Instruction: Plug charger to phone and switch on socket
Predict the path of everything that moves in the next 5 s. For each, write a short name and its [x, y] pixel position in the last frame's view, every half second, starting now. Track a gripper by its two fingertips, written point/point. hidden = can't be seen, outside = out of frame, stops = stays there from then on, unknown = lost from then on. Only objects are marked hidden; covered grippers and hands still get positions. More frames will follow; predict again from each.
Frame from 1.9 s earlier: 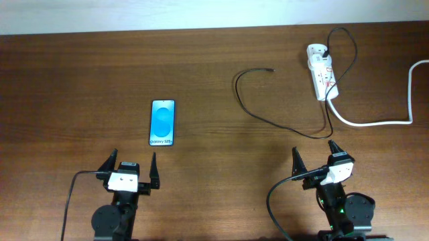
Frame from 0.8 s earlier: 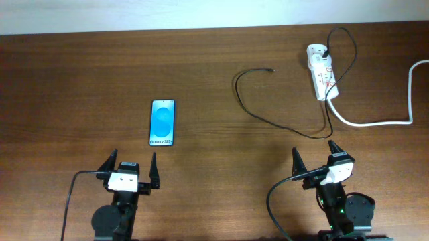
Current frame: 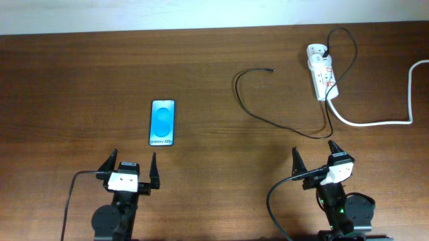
robot's left gripper: [117, 150]/[154, 153] [117, 150]/[154, 153] [119, 149]/[155, 153] [116, 132]/[154, 140] [142, 124]/[174, 137] [131, 106]/[164, 106] [143, 111]/[172, 111] [148, 112]/[177, 112] [150, 118]/[178, 118] [148, 120]/[177, 120] [147, 123]/[175, 123]

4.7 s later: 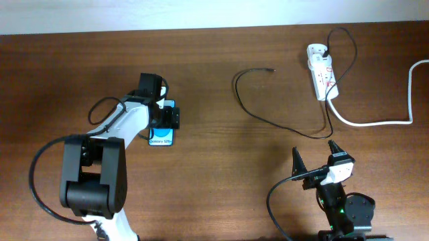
blue-screen smartphone: [162, 123] [160, 123] [160, 122] [160, 122] [160, 122] [159, 122] [158, 123] [156, 123] [155, 121] [154, 120] [150, 122]
robot's left gripper: [147, 122]/[175, 122] [148, 123]/[174, 123] [149, 123]/[171, 122] [148, 125]/[176, 119] [147, 125]/[175, 120] [147, 125]/[175, 120] [144, 126]/[172, 121] [144, 126]/[171, 121] [146, 126]/[168, 122] [145, 129]/[168, 125] [135, 114]/[161, 108]

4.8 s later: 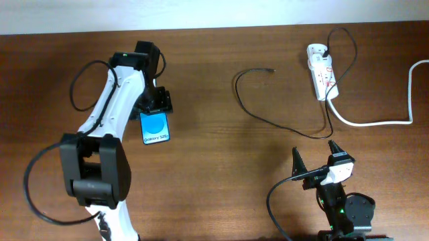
blue-screen smartphone: [153, 118] [146, 127] [138, 136] [141, 134] [162, 117] [184, 110] [189, 106] [194, 102] [201, 103] [208, 105] [213, 107]
robot's left gripper: [142, 118]/[166, 113] [123, 132]/[153, 125] [115, 146]/[147, 139] [121, 137]/[150, 125] [145, 118]/[170, 104] [173, 113]/[198, 101] [174, 112]/[199, 100] [183, 103]/[204, 85] [196, 106]/[217, 89] [196, 104]/[217, 87] [201, 106]/[223, 90]
robot's right gripper: [295, 148]/[329, 141] [295, 148]/[329, 141] [295, 148]/[329, 141] [267, 179]/[276, 166] [268, 180]/[272, 170] [254, 190]/[263, 174] [246, 159]/[261, 152] [228, 147]/[240, 132] [210, 123]/[223, 115] [205, 113]/[217, 108] [209, 110]/[217, 110]

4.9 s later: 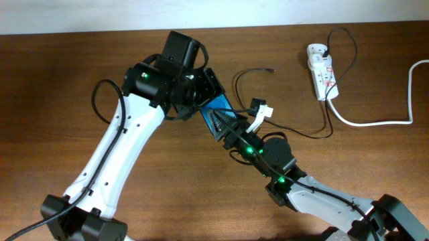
blue-screen smartphone: [213, 106] [213, 107] [212, 107] [212, 111] [210, 125] [203, 133] [206, 135] [204, 135] [197, 135] [190, 136] [184, 137]
robot's left gripper: [200, 106]/[222, 89] [200, 106]/[222, 90] [199, 106]/[221, 89] [189, 113]/[220, 95] [129, 137]/[168, 118] [117, 176]/[150, 155] [152, 170]/[171, 145] [167, 155]/[179, 130] [166, 151]/[176, 123] [166, 151]/[172, 122] [164, 152]/[170, 120]
robot's right gripper: [208, 111]/[218, 109] [211, 110]/[214, 110] [213, 111]/[213, 111] [221, 115]/[221, 115] [213, 132]/[213, 133] [211, 138]/[211, 138] [213, 139]/[213, 140] [214, 138]/[214, 138] [202, 131]/[202, 131] [193, 137]/[193, 138] [188, 144]/[188, 145]

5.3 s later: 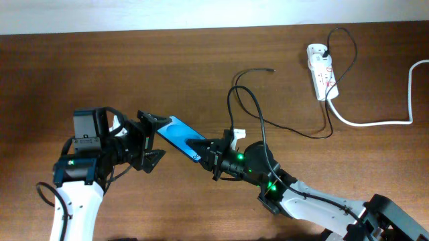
blue-screen smartphone: [182, 139] [182, 140] [182, 138] [183, 137] [184, 135] [179, 135] [175, 134] [165, 156] [171, 162] [171, 164] [165, 165]
robot's left gripper: [164, 151]/[170, 120] [174, 141]/[180, 116] [175, 141]/[181, 117] [176, 134]/[179, 119] [179, 132]/[181, 123] [180, 128]/[180, 126] [172, 129]/[172, 127] [161, 154]/[162, 153] [167, 156]/[168, 155] [171, 160]/[171, 160] [158, 160]/[159, 160]
robot's right gripper: [188, 144]/[188, 145] [186, 146]/[186, 146] [186, 143]/[186, 144] [186, 143]/[186, 143] [187, 141]/[187, 141] [188, 138]/[187, 139] [190, 142]/[191, 156] [208, 169]/[208, 169] [251, 182]/[251, 182] [241, 188]/[266, 188] [252, 113]/[277, 126]

